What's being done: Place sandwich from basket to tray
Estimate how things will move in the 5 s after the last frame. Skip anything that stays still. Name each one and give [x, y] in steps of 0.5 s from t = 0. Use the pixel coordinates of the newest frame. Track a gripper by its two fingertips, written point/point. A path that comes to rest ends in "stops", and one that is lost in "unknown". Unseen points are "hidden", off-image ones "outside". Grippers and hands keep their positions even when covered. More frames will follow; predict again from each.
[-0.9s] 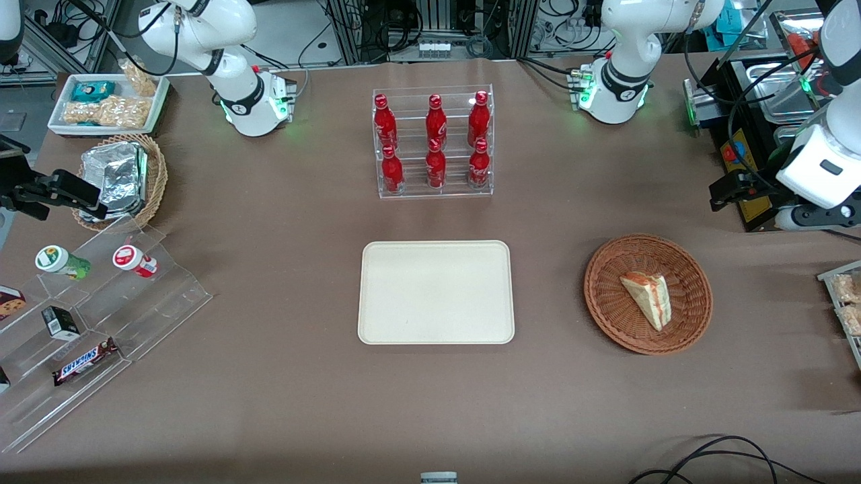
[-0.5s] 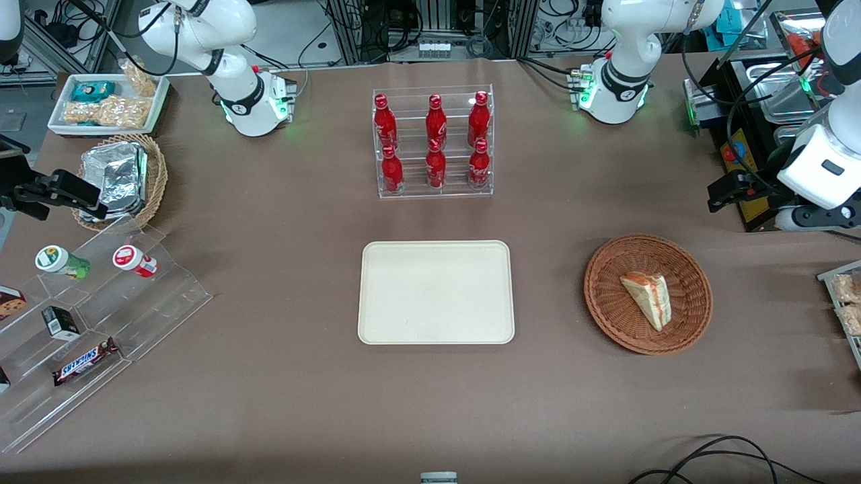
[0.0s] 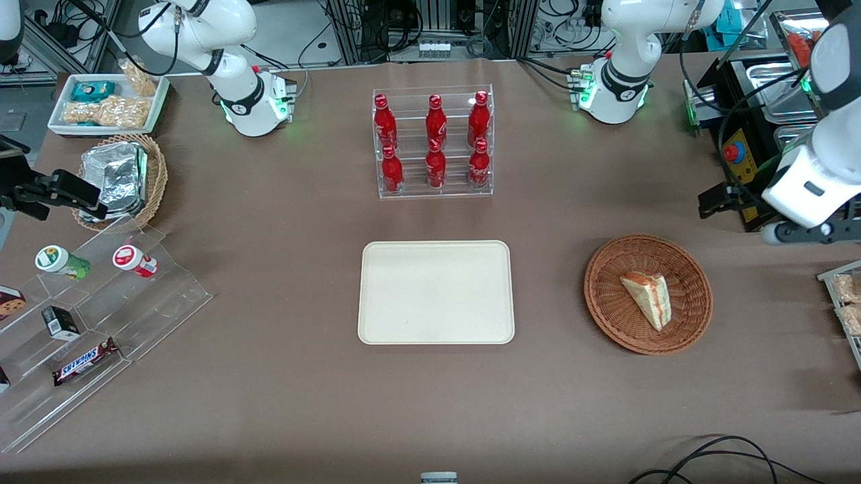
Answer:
wedge sandwich: [648, 297] [648, 297] [648, 297] [648, 297] [644, 295] [599, 297] [504, 303] [452, 302] [435, 302] stops
gripper: [703, 213]/[756, 210] [672, 248]/[718, 246] [658, 277]/[697, 270] [649, 299]/[676, 276] [646, 291]/[657, 281] [608, 288]/[616, 285] [499, 290]/[505, 290] [447, 289]/[453, 289] [431, 292]/[440, 290] [420, 284]/[456, 277] [507, 285]/[546, 269]

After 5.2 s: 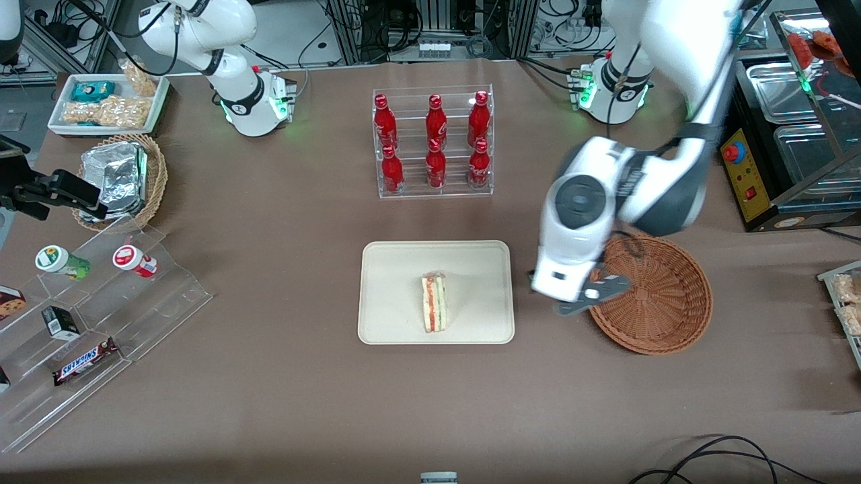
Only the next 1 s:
gripper: [542, 289]/[582, 271] [626, 257]/[670, 244] [674, 219]/[725, 218]

